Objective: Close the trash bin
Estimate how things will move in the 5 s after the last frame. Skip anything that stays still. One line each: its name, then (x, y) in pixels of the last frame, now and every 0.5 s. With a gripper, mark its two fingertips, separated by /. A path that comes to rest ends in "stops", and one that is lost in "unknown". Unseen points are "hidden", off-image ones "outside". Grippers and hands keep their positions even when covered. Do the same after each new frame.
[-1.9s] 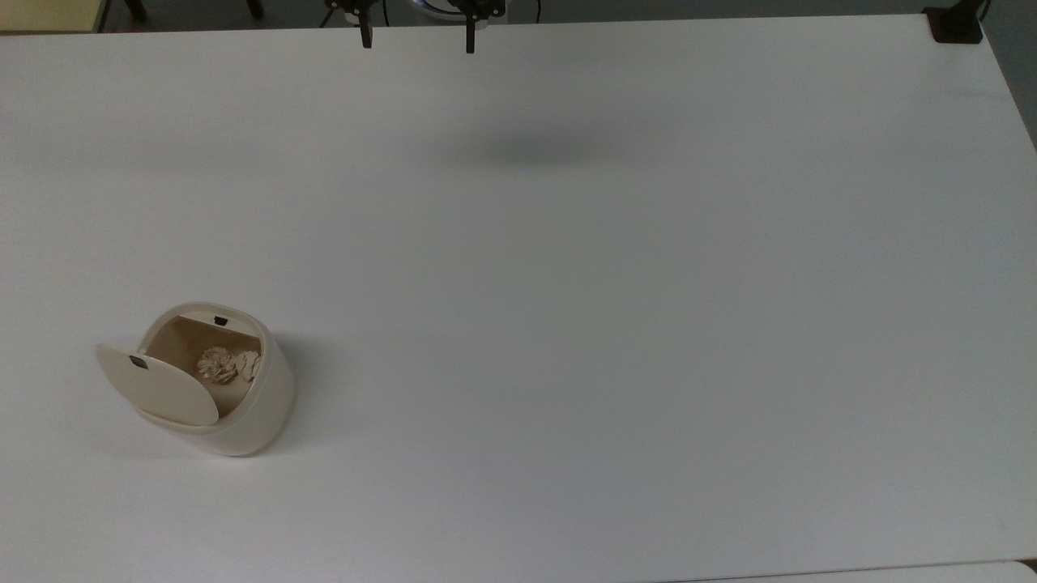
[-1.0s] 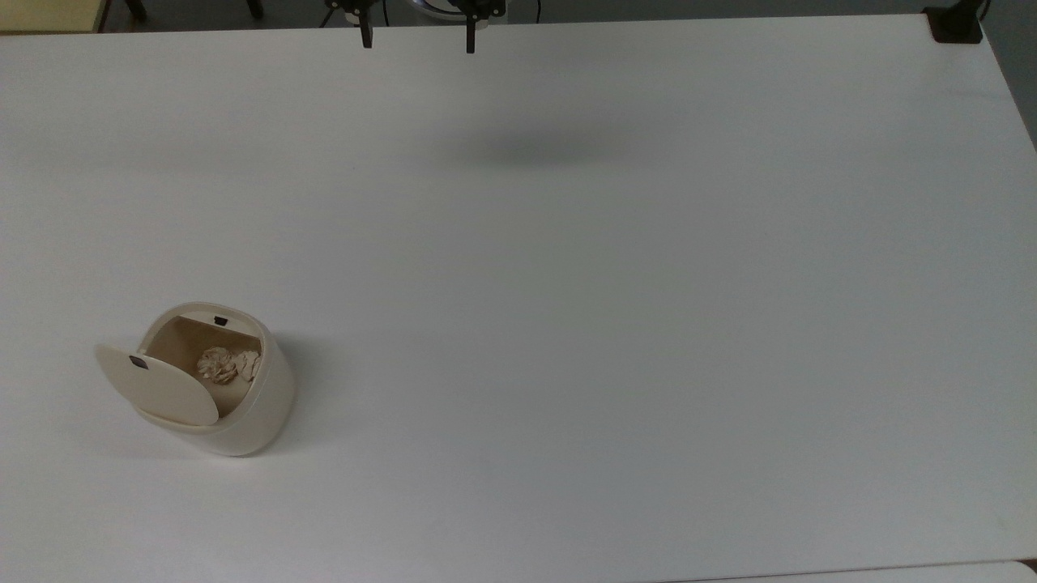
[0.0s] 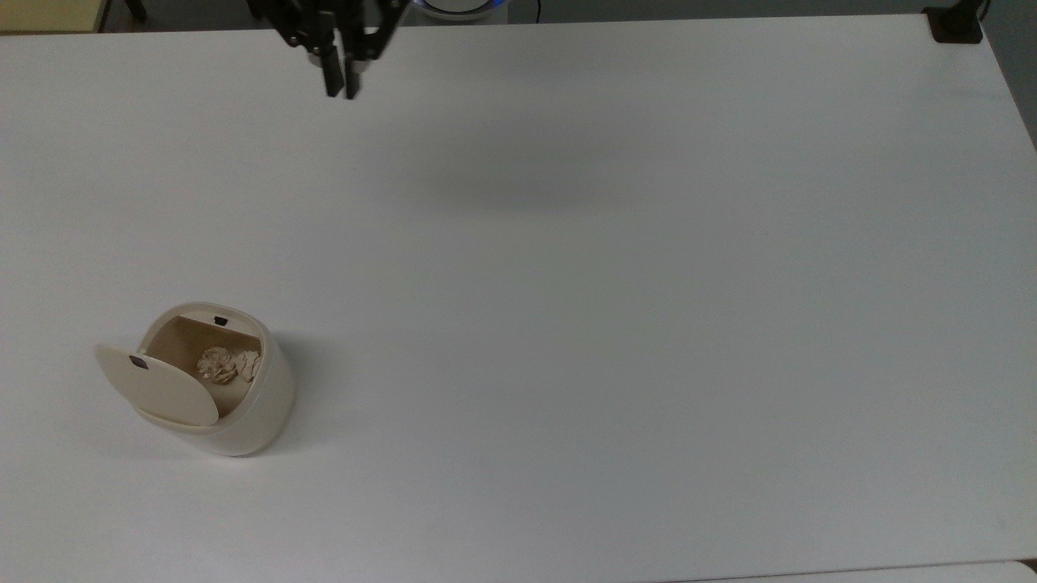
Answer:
gripper: (330, 96)/(347, 98) (239, 156)/(240, 156) (98, 254)/(98, 254) (81, 336)/(81, 336) (127, 380)/(127, 380) (135, 388)/(135, 388) (134, 385)/(134, 385) (164, 360)/(164, 360) (221, 364)/(221, 365) (240, 364)/(240, 365) (242, 362)/(243, 363)

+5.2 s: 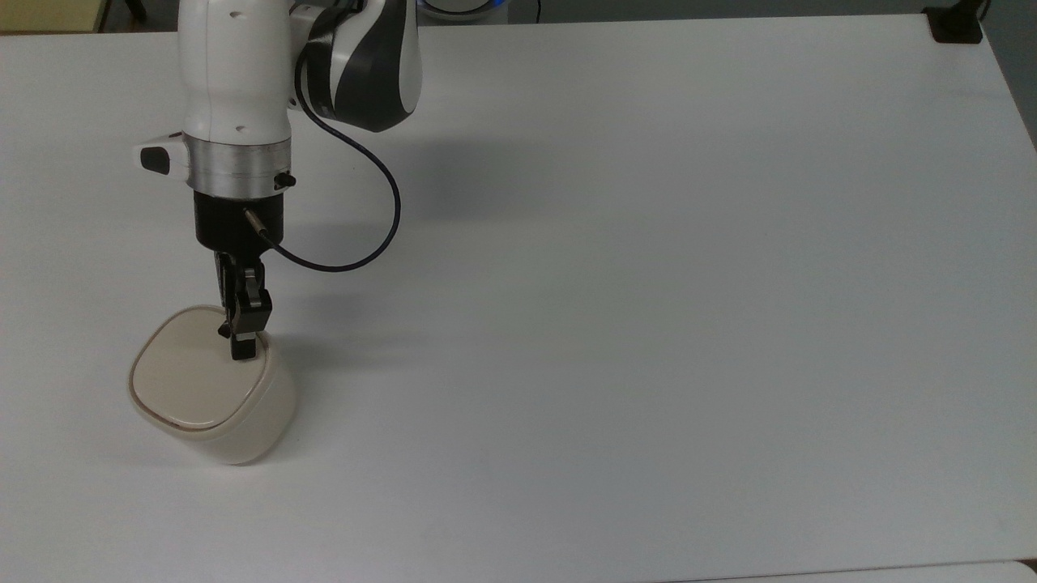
gripper: (242, 362)/(242, 362) (233, 355)/(233, 356) (225, 353)/(225, 354) (223, 351)/(223, 352) (190, 339)/(190, 340) (178, 336)/(178, 337) (186, 339)/(186, 339) (226, 261)/(226, 263) (323, 107)/(350, 137) (395, 23)/(473, 49) (356, 43)/(448, 47)

